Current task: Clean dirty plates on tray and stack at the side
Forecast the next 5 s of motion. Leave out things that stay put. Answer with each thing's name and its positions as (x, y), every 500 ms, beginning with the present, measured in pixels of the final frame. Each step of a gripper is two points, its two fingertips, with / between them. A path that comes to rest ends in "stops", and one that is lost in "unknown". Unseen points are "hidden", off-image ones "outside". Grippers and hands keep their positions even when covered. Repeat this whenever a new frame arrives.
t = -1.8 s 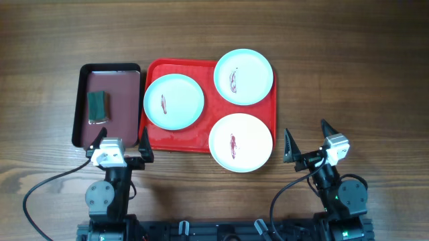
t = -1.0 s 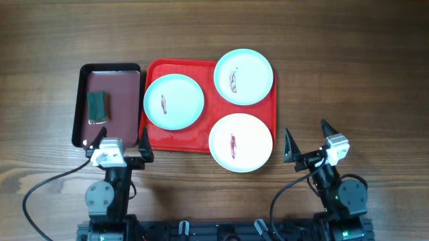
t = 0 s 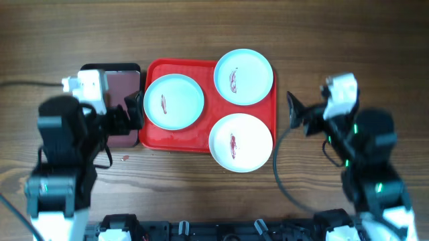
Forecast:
green and yellow sponge: hidden hidden (98, 106) (98, 107) (99, 109) (103, 110) (113, 98) (126, 86) (134, 86) (143, 89) (155, 98)
robot's left gripper: (100, 94)/(140, 93) (122, 96)/(155, 91) (98, 105)/(132, 96) (88, 101)/(120, 93) (89, 106)/(118, 99) (108, 109)/(108, 109) (105, 95)/(105, 95) (130, 88)/(130, 88) (129, 86)/(130, 86) (152, 85)/(153, 85) (164, 109)/(164, 109)
robot's right gripper: (288, 91)/(326, 79) (250, 58)/(276, 46) (222, 78)/(246, 74) (204, 88)/(226, 83) (204, 95)/(227, 89) (208, 93)/(222, 89) (208, 90)/(219, 88) (200, 99)/(210, 98) (200, 102)/(206, 101) (204, 101)/(204, 101) (207, 98)/(207, 98)

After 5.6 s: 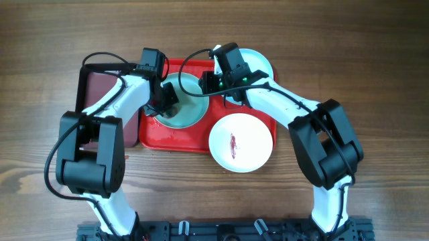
green and yellow sponge: (169, 109) (168, 106) (173, 104) (173, 107) (182, 99) (181, 105) (171, 105) (175, 94) (174, 108) (182, 112) (192, 112)
robot's left gripper: (169, 107)/(169, 107) (167, 107)/(169, 106) (176, 100)/(176, 100) (170, 108)/(170, 108) (177, 93)/(177, 93) (194, 119)/(194, 119) (165, 102)/(165, 102) (187, 91)/(187, 91) (191, 104)/(191, 104) (164, 98)/(164, 98) (198, 117)/(198, 117)
robot's right gripper: (200, 83)/(210, 82) (206, 94)/(207, 94) (207, 101)/(207, 101) stops

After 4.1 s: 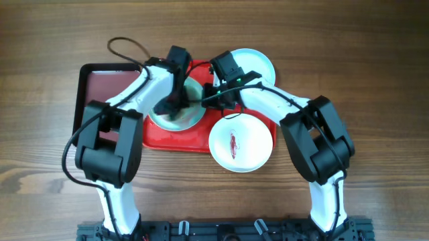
green and yellow sponge: (174, 111) (184, 112) (194, 112) (165, 101) (194, 94) (176, 112) (167, 94) (175, 84) (124, 77) (119, 85) (117, 88)
pale green plate: (177, 103) (177, 105) (176, 106) (175, 104) (178, 102) (178, 103) (178, 99) (178, 102) (180, 103) (184, 100) (186, 83)
robot's left gripper: (175, 110)/(175, 110) (176, 93)/(176, 93) (196, 121)/(196, 121) (159, 101)/(159, 101) (196, 100)/(196, 100) (178, 118)/(178, 118) (162, 89)/(162, 89) (187, 92)/(187, 92) (122, 85)/(122, 85) (119, 90)/(119, 90) (119, 91)/(119, 91)
robot's right gripper: (204, 102)/(205, 102) (204, 103)/(204, 103) (204, 103)/(204, 103) (203, 103)/(203, 103) (205, 102)/(205, 102) (205, 102)/(205, 102) (205, 101)/(205, 101) (206, 101)/(206, 101) (211, 103)/(212, 103) (216, 90)/(217, 90) (213, 75)/(213, 75)

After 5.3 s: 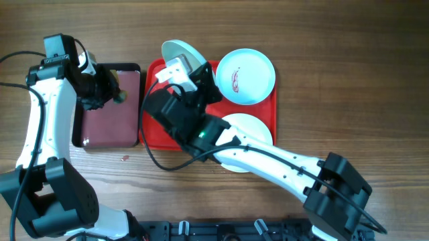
green and yellow sponge: (117, 88) (117, 88) (117, 88) (117, 88) (117, 88) (117, 88) (117, 88) (117, 88) (117, 88) (146, 83) (175, 106)
pale green plate: (187, 65) (190, 62) (243, 65) (297, 68) (318, 76) (318, 89) (318, 96) stops
white plate: (241, 143) (241, 143) (241, 143) (241, 143) (241, 143) (241, 143) (238, 143) (212, 121) (192, 114) (188, 115) (187, 116)
robot's left gripper: (118, 91)/(119, 91) (119, 92)/(119, 92) (119, 92)/(119, 92) (119, 92)/(119, 92) (119, 92)/(119, 92) (119, 92)/(119, 92) (119, 92)/(119, 92) (118, 92)/(119, 92) (119, 92)/(119, 92) (144, 84)/(144, 84) (179, 116)/(179, 116)
robot's right gripper: (207, 62)/(207, 62) (205, 58)/(205, 58) (203, 76)/(204, 76) (306, 58)/(306, 58) (337, 112)/(342, 118) (285, 107)/(300, 112) (265, 140)/(276, 142) (250, 130)/(251, 131) (212, 115)/(224, 118) (216, 115)/(216, 115) (215, 113)/(215, 113)

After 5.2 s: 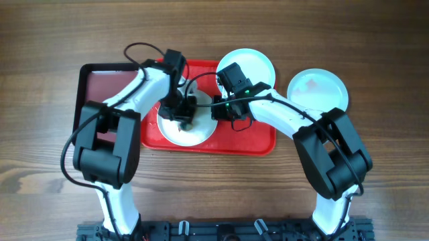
green and yellow sponge: (186, 117) (176, 123) (172, 112) (173, 121) (173, 124) (172, 103) (168, 105) (164, 112) (174, 108) (173, 122) (160, 124)
white plate: (187, 117) (182, 115) (182, 115) (181, 116) (181, 115) (183, 108) (182, 110) (180, 114) (180, 112) (179, 117) (172, 120)
robot's left gripper: (189, 121)/(190, 121) (176, 122)/(176, 122) (162, 115)/(162, 115) (203, 115)/(203, 115) (173, 130)/(173, 130) (161, 102)/(161, 102) (206, 122)/(206, 122) (162, 114)/(162, 114) (205, 116)/(205, 116) (172, 118)/(172, 118) (151, 126)/(151, 126)

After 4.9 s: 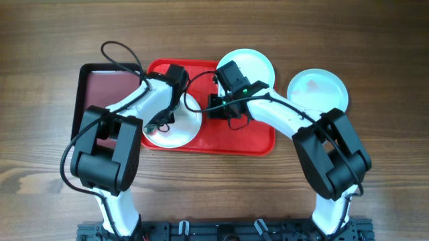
green and yellow sponge: (155, 123) (183, 127) (181, 124) (168, 122) (160, 132) (185, 108) (183, 106) (196, 106) (190, 95) (164, 81) (141, 74)
white plate: (172, 120) (173, 120) (173, 119) (174, 117) (179, 120) (182, 113) (183, 112) (185, 108) (186, 106) (186, 107) (194, 105)
robot's left gripper: (147, 124)/(147, 124) (186, 132)/(186, 132) (188, 130)/(188, 130) (167, 122)/(167, 122) (159, 133)/(159, 133) (203, 107)/(203, 107) (175, 104)/(175, 104) (208, 121)/(208, 121) (181, 98)/(181, 98) (155, 71)/(155, 71) (133, 71)/(133, 71)
robot's right gripper: (211, 112)/(211, 112) (206, 108)/(210, 108) (199, 115)/(201, 115) (202, 115)/(202, 115) (206, 114)/(207, 114) (210, 110)/(211, 110) (210, 110)/(210, 111) (211, 110)/(211, 110) (213, 107)/(213, 107) (214, 113)/(214, 113) (225, 97)/(225, 97)

